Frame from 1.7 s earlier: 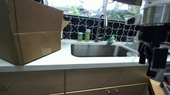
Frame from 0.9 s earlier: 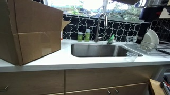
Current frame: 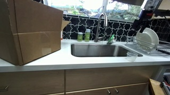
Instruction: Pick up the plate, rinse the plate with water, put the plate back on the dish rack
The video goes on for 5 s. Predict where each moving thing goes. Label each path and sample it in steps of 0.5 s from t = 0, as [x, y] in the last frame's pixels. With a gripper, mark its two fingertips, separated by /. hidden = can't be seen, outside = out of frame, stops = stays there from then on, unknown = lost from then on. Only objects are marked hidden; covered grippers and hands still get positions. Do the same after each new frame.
white round plate: [147, 39] [147, 39] [147, 39] [147, 39] [147, 39] [147, 39] [148, 39] [148, 39] [148, 37] [150, 35] [152, 31]
gripper: [140, 33]/[133, 34] [143, 31]/[134, 32] [147, 29]/[138, 28] [154, 26]/[145, 26] [156, 29]/[148, 31] [155, 32]/[147, 35] [152, 35]/[148, 35] [149, 35]/[148, 35] [149, 33]/[148, 33] [150, 30]/[149, 31] [154, 27]/[153, 27]

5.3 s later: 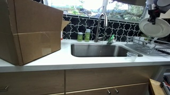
white round plate: [155, 28] [150, 25] [144, 27] [139, 28] [135, 30] [129, 32] [122, 33] [117, 34] [114, 35] [112, 35] [110, 35]
gripper: [155, 23]/[154, 24] [149, 21]/[149, 23] [142, 24]/[142, 25] [141, 25]/[141, 26] [137, 26]/[137, 27] [130, 30]/[130, 31] [123, 32]/[123, 33] [118, 34]/[119, 35] [116, 34]/[116, 35] [115, 35]/[115, 36] [115, 35]/[115, 36]

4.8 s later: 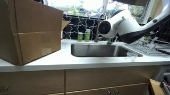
white round plate: [110, 35] [109, 35] [108, 35] [108, 36] [108, 36] [108, 37] [107, 38] [110, 40] [113, 41] [117, 40] [122, 38]
gripper: [115, 35]/[115, 36] [114, 35]/[114, 37] [113, 36]/[113, 37] [113, 36]/[112, 37] [113, 36]/[113, 37] [114, 36]/[113, 37] [114, 38]/[113, 39] [113, 39]/[113, 40] [112, 40]/[112, 41] [116, 38]/[116, 39] [122, 36]/[122, 37]

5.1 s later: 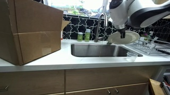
white round plate: [124, 37] [129, 35] [135, 33] [143, 30] [150, 27] [152, 28] [153, 28] [148, 30] [144, 33] [143, 34] [144, 35]
gripper: [123, 35]/[123, 36] [131, 31]/[131, 32] [132, 30]/[132, 31] [142, 25]/[142, 27] [151, 22]/[150, 22] [151, 22]/[150, 23] [152, 23]/[151, 23] [150, 24]/[148, 24] [145, 28]/[144, 28] [146, 29]/[145, 29] [147, 29]/[146, 29]

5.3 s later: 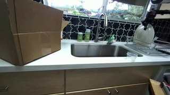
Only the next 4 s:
white round plate: [144, 35] [144, 36] [143, 37] [144, 38] stops
gripper: [146, 30]/[145, 30] [146, 32]/[145, 32] [145, 32]/[144, 32] [146, 33]/[143, 33] [149, 32]/[142, 32] [151, 28]/[144, 28] [154, 22]/[146, 23] [158, 15]/[149, 17] [157, 5]/[148, 7]

